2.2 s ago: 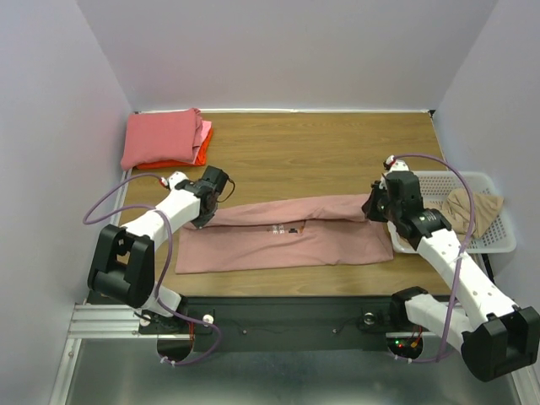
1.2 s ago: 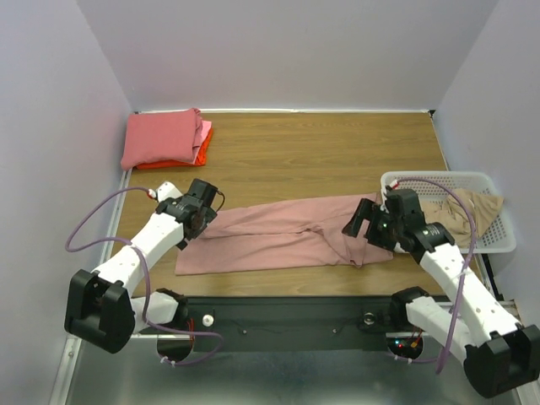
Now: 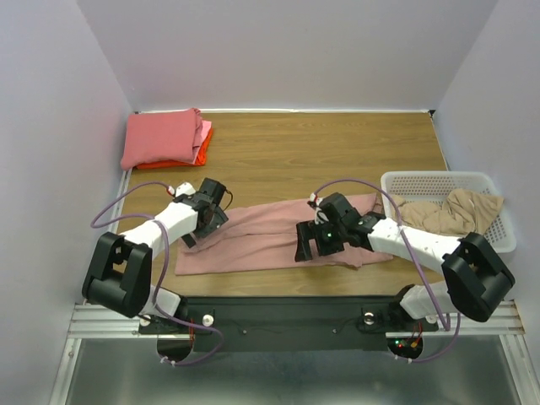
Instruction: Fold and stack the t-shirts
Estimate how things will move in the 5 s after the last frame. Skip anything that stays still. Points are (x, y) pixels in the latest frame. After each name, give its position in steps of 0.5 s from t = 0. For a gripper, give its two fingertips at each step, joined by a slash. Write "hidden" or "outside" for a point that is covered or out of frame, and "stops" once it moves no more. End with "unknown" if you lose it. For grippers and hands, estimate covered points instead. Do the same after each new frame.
dusty pink t-shirt: (287, 235) (287, 235) (287, 235) (273, 209) (276, 206) (280, 204) (284, 203) (284, 202) (284, 202) (284, 200) (284, 190)
robot's left gripper: (194, 241)/(216, 225) (185, 246)/(207, 228) (200, 232)/(223, 216) (221, 251)/(245, 237) (273, 269)/(297, 255) (273, 272)/(299, 261) (238, 278)/(266, 268) (245, 282)/(266, 277) (259, 279)/(259, 279) stops
robot's right gripper: (295, 260)/(316, 255) (295, 252)/(316, 245) (320, 229)/(347, 232) (292, 170)/(315, 166) (271, 145)/(289, 142) (267, 144)/(284, 141) (288, 142)/(310, 141) (317, 225)/(338, 230) (310, 265)/(331, 269) (310, 280)/(327, 282) (320, 275)/(320, 275)

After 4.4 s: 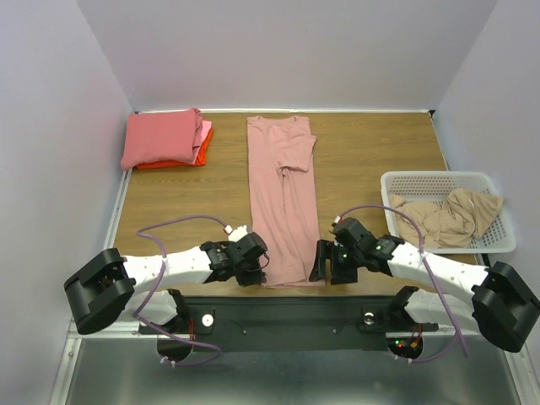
dusty pink t-shirt: (284, 202) (284, 192) (283, 182) (283, 173) (283, 169) (282, 167) stops
robot's left gripper: (263, 280)/(263, 280) (264, 280)/(264, 280) (261, 243)/(261, 243) (256, 198)/(256, 198) (256, 182)/(256, 182) (241, 180)/(264, 170) (229, 200)/(252, 188) (215, 235)/(238, 221) (211, 237)/(234, 223) (214, 234)/(237, 220) (242, 212)/(261, 202)
robot's right gripper: (309, 280)/(329, 283) (321, 280)/(321, 280) (314, 234)/(314, 234) (315, 192)/(315, 192) (312, 177)/(312, 177) (305, 173)/(316, 175) (290, 185)/(314, 187) (266, 188)/(288, 187) (264, 168)/(286, 165) (274, 155)/(298, 151) (305, 193)/(329, 198)

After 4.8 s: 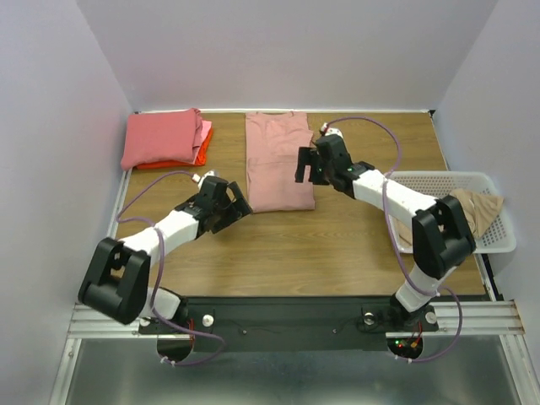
dusty pink t-shirt: (279, 162) (281, 170) (283, 178) (288, 189) (292, 188) (294, 185) (294, 183) (292, 180) stops
robot's left gripper: (229, 222)/(251, 210) (247, 213)/(260, 206) (257, 209)/(257, 209) (266, 231)/(266, 231) (265, 203)/(265, 203) (261, 171)/(261, 171) (263, 162)/(263, 162) (252, 162)/(267, 155) (250, 161)/(271, 151) (261, 160)/(281, 151) (259, 158)/(278, 149)
robot's right gripper: (297, 174)/(323, 176) (304, 201)/(321, 207) (307, 209)/(307, 209) (324, 220)/(324, 220) (329, 189)/(329, 189) (328, 167)/(328, 167) (327, 157)/(327, 157) (316, 155)/(328, 159) (303, 154)/(321, 161) (290, 150)/(306, 160) (295, 147)/(311, 156)

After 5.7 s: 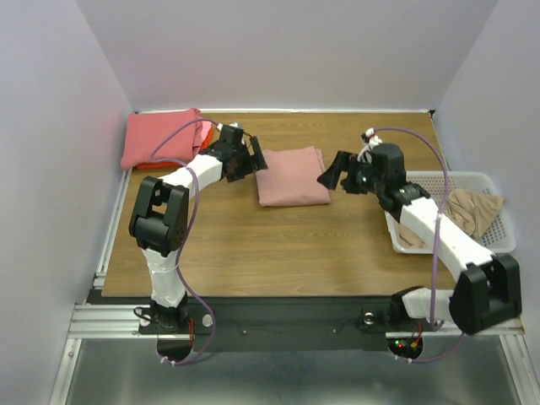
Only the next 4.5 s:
dusty pink t-shirt: (292, 177) (292, 177) (280, 171) (243, 156) (205, 136) (189, 118) (179, 106) (171, 121) (162, 138) (162, 138)
robot's left gripper: (245, 176)/(267, 167) (257, 178)/(274, 172) (266, 172)/(266, 172) (230, 147)/(230, 147) (193, 110)/(193, 110) (186, 93)/(186, 93) (179, 83)/(179, 83) (161, 92)/(161, 92) (139, 93)/(164, 102) (173, 82)/(203, 81)
robot's right gripper: (318, 178)/(340, 181) (326, 204)/(347, 208) (330, 208)/(351, 212) (335, 209)/(358, 213) (340, 213)/(365, 217) (340, 217)/(365, 222) (339, 220)/(364, 224) (337, 216)/(362, 220) (332, 214)/(357, 218) (333, 210)/(357, 214)

